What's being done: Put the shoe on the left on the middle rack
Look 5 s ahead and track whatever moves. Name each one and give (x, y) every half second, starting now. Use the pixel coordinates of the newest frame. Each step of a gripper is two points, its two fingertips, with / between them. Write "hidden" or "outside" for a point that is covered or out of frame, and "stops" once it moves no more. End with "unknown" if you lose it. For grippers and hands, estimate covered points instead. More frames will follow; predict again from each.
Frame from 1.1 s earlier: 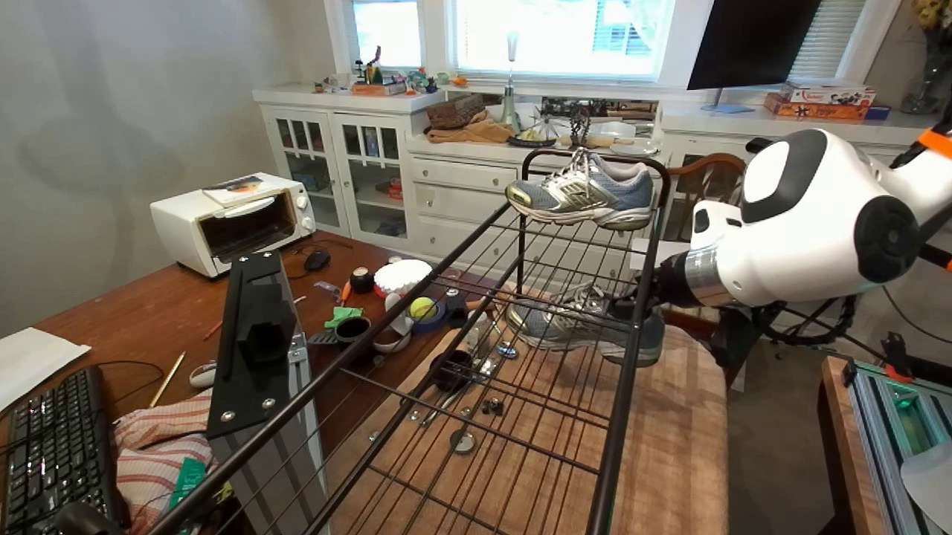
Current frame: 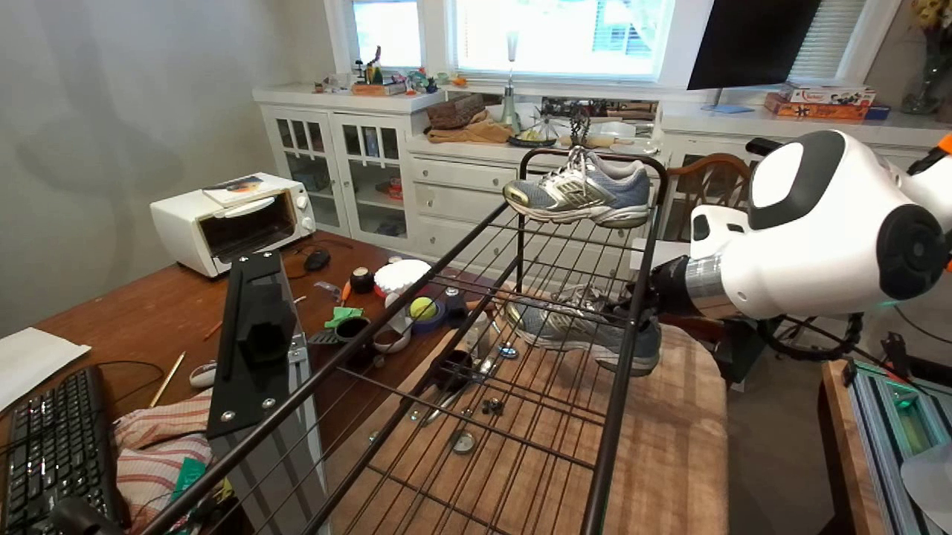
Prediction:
gripper: (627, 290)/(610, 309) (624, 293)/(608, 314) (622, 295)/(605, 317) (617, 299)/(606, 315) (611, 313)/(611, 314) (612, 336)/(612, 336) (616, 347)/(616, 347) (631, 367)/(631, 368) (659, 374)/(659, 375) (699, 354)/(699, 355) (748, 302)/(748, 305)

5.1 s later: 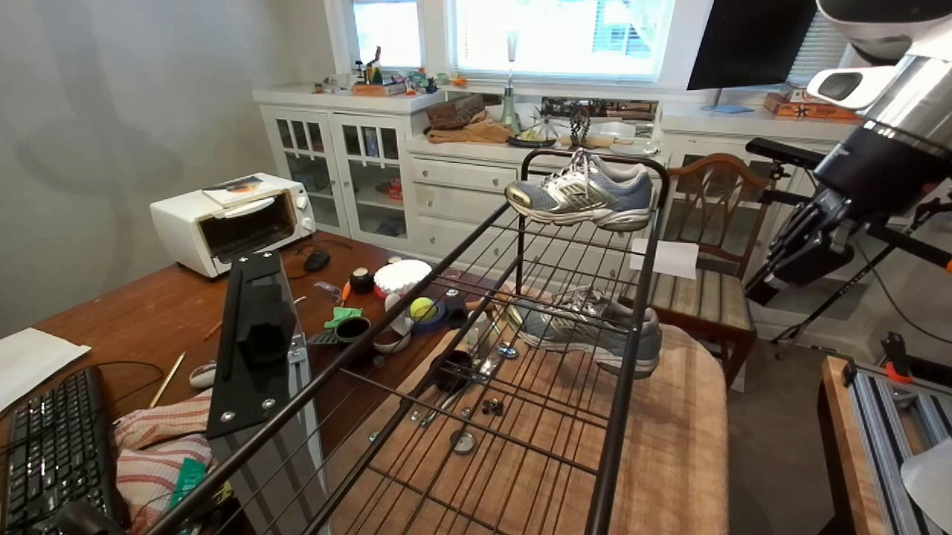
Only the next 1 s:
gripper: (752, 295)/(753, 300) (760, 251)/(761, 275) (763, 227)/(757, 255)

